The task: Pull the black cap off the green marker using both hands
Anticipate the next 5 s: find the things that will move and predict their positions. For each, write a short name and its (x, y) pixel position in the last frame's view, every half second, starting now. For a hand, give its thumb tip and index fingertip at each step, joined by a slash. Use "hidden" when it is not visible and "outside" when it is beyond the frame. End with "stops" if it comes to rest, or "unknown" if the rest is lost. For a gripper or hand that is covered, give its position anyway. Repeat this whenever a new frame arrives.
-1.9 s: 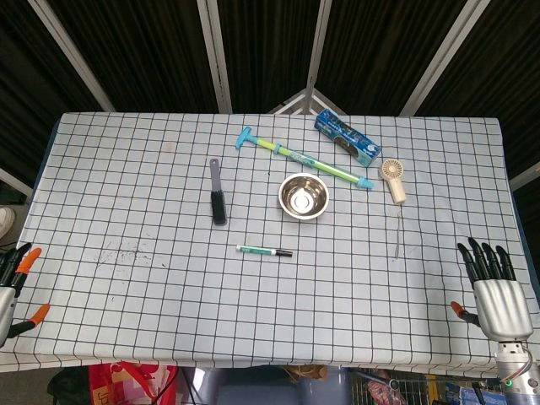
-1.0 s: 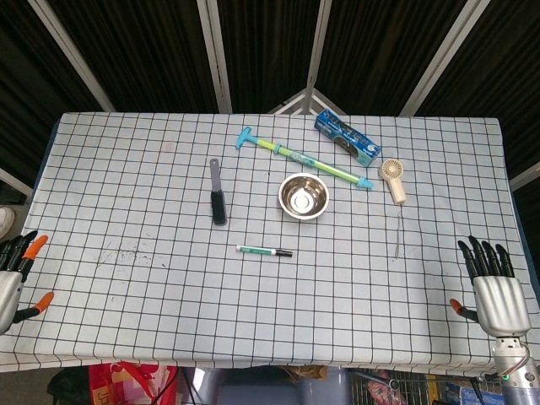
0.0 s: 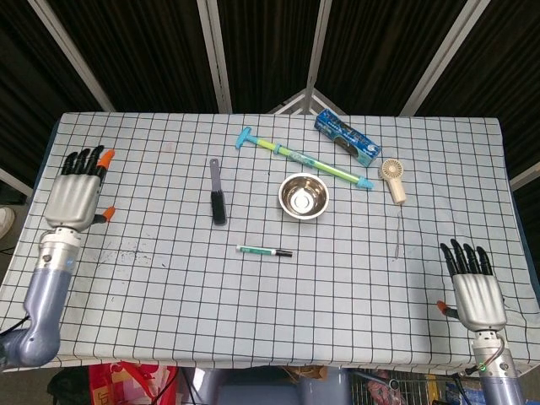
left robot hand: (114, 208)/(113, 150) (177, 206)/(188, 161) (208, 232)/(223, 194) (227, 247)/(243, 216) (239, 255)/(254, 228) (242, 256)/(254, 235) (244, 256)/(253, 237) (245, 257)/(253, 240) (246, 256)/(253, 242) stops
right robot hand: (438, 302)/(441, 244) (431, 302)/(433, 245) (426, 302)/(426, 246) (426, 305)/(426, 248) (429, 305)/(428, 249) (429, 305)/(428, 249) (429, 305)/(430, 250) stops

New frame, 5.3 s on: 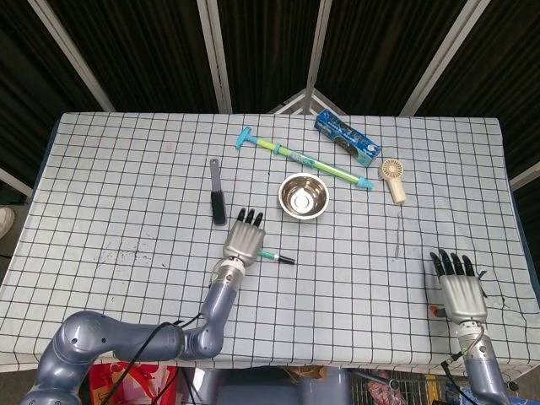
green marker: (262, 253) (262, 251) (261, 244) (262, 225) (269, 221) (276, 223) (279, 225) stops
black marker cap: (287, 260) (287, 259) (287, 251) (292, 230) (300, 226) (307, 227) (309, 230) stops
left robot hand: (250, 256)/(256, 245) (249, 254)/(256, 242) (249, 248)/(255, 235) (252, 229)/(255, 217) (260, 225)/(262, 214) (265, 227)/(268, 216) (268, 229)/(271, 218) stops
right robot hand: (430, 307)/(431, 252) (430, 307)/(431, 253) (427, 302)/(427, 249) (401, 278)/(400, 228) (352, 255)/(348, 213) (322, 247)/(321, 219) (310, 243)/(310, 221) (301, 240)/(301, 222) (305, 238)/(305, 224) (309, 238)/(310, 224) (310, 239)/(310, 226)

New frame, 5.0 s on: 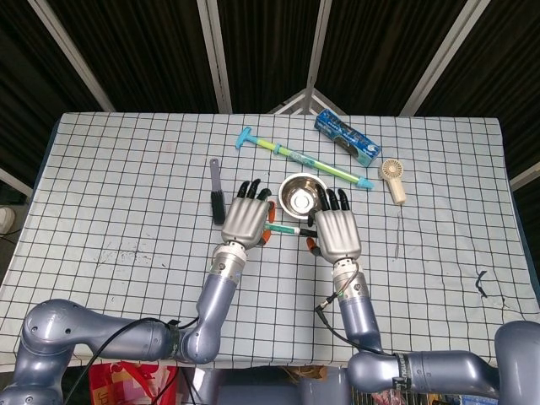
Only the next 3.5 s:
black marker cap: (309, 233) (309, 233) (309, 233) (313, 233) (323, 236) (328, 235) (326, 228) (327, 229)
left robot hand: (267, 231)/(271, 221) (267, 232)/(270, 221) (268, 232)/(271, 222) (265, 232)/(268, 222) (257, 231)/(260, 221) (255, 234)/(261, 215) (234, 233)/(243, 198) (170, 227)/(174, 182)
right robot hand: (310, 239)/(310, 226) (309, 238)/(309, 227) (309, 238)/(309, 228) (313, 238)/(314, 229) (324, 241)/(325, 233) (330, 251)/(333, 223) (351, 256)/(356, 199) (403, 249)/(414, 192)

